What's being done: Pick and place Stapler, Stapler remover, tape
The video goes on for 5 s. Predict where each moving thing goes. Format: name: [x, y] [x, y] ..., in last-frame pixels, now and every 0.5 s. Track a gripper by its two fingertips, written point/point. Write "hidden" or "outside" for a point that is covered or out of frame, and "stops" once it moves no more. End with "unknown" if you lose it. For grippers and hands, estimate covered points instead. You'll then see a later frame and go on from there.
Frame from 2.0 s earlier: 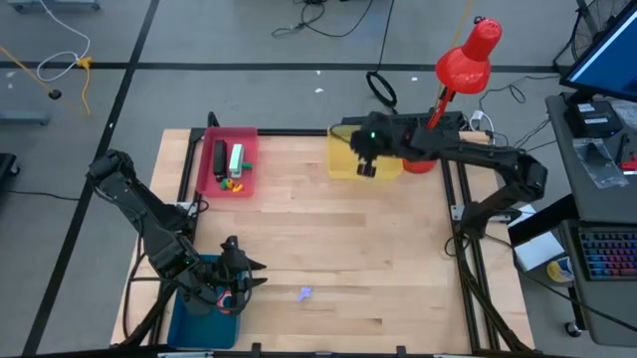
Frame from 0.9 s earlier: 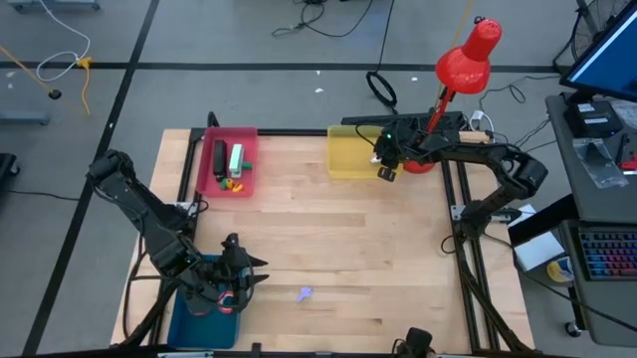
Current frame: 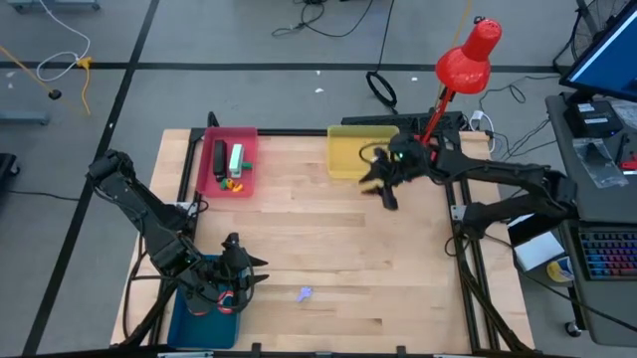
robot's left gripper: [269, 264]/[271, 276] [269, 264]/[271, 276] [278, 265]/[280, 277] [295, 266]/[297, 276] [296, 276]/[299, 286] [300, 281]/[303, 290] [300, 280]/[303, 289] [301, 283]/[304, 292] [303, 281]/[306, 291] [303, 283]/[305, 293] [303, 276]/[306, 292]
robot's right gripper: [360, 190]/[359, 181] [361, 254]/[355, 245] [373, 265]/[369, 256] [385, 256]/[381, 246] [394, 250]/[390, 240] stops

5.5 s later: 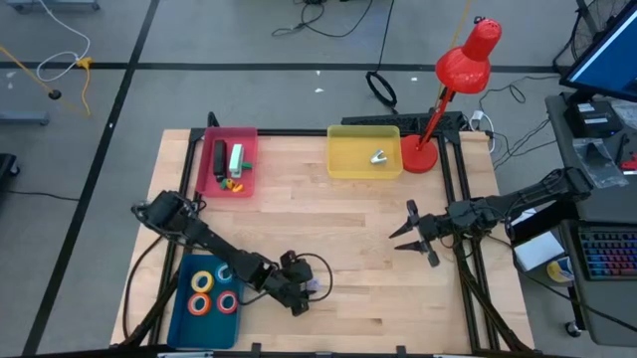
purple staple remover: [312, 285] [311, 285] [325, 265] [340, 238] [343, 229] [341, 227] [341, 223] [341, 222] [344, 209] [349, 193] [355, 161]
robot's left gripper: [307, 277]/[311, 292] [308, 284]/[309, 288] [324, 271]/[325, 274] [344, 233]/[344, 236] [347, 228]/[347, 231] [346, 229]/[346, 232] [346, 227]/[346, 231] [345, 224]/[345, 230] [344, 224]/[344, 231] [338, 212]/[340, 225] [327, 208]/[332, 225]
robot's right gripper: [393, 248]/[389, 239] [392, 247]/[389, 238] [391, 245]/[387, 235] [374, 240]/[372, 229] [352, 231]/[352, 214] [340, 226]/[340, 210] [340, 222]/[340, 215] [340, 219]/[340, 219] [340, 217]/[340, 216] [342, 209]/[342, 208] [360, 153]/[360, 152]

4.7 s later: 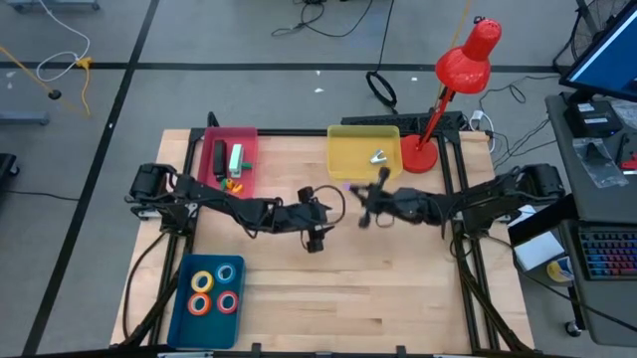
purple staple remover: [350, 187] [359, 143] hidden hidden hidden [346, 151] stops
robot's left gripper: [333, 208]/[336, 224] [327, 207]/[333, 224] [330, 208]/[336, 225] [329, 210]/[334, 227] [328, 211]/[333, 227] [328, 213]/[333, 230] [326, 220]/[331, 237] [322, 218]/[327, 236] [277, 223]/[278, 243] [253, 230]/[252, 249] [260, 221]/[259, 238]
robot's right gripper: [346, 192]/[346, 191] [362, 138]/[362, 137] [347, 138]/[347, 138] [351, 149]/[351, 149] [350, 151]/[352, 150] [348, 151]/[355, 146] [345, 158]/[351, 151] [372, 191]/[375, 182] [387, 196]/[389, 187] stops

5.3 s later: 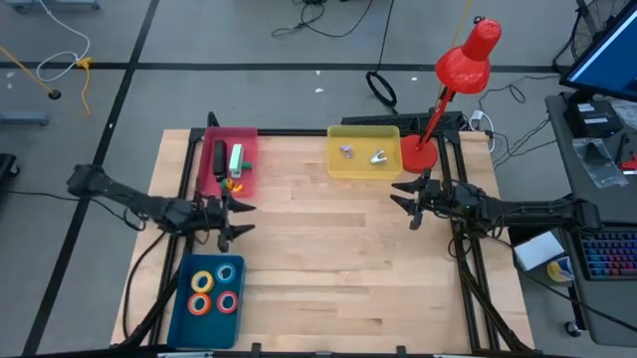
robot's right gripper: [389, 195]/[391, 186] [392, 187]/[396, 179] [392, 213]/[391, 203] [400, 205]/[399, 194] stops

